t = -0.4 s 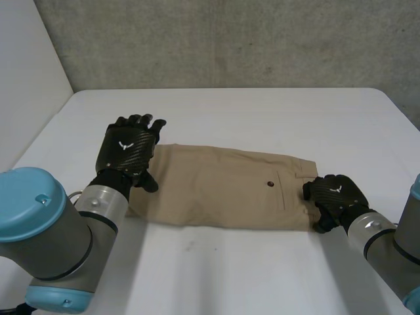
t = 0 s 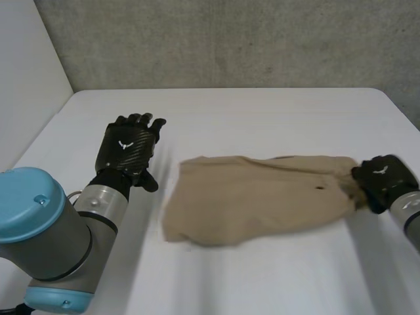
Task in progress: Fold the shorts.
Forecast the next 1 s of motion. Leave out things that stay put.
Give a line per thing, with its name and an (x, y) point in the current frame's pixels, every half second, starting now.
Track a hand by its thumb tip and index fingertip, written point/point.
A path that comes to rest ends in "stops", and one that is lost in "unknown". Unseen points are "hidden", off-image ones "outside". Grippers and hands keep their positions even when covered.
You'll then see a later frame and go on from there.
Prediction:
tan shorts: (255, 195) (234, 191) (231, 208)
left black robot hand: (154, 188)/(163, 121) (152, 186)/(162, 119) (199, 193)/(213, 130)
right black robot hand: (364, 200)/(355, 176) (187, 217)/(180, 210) (257, 193)/(238, 137)

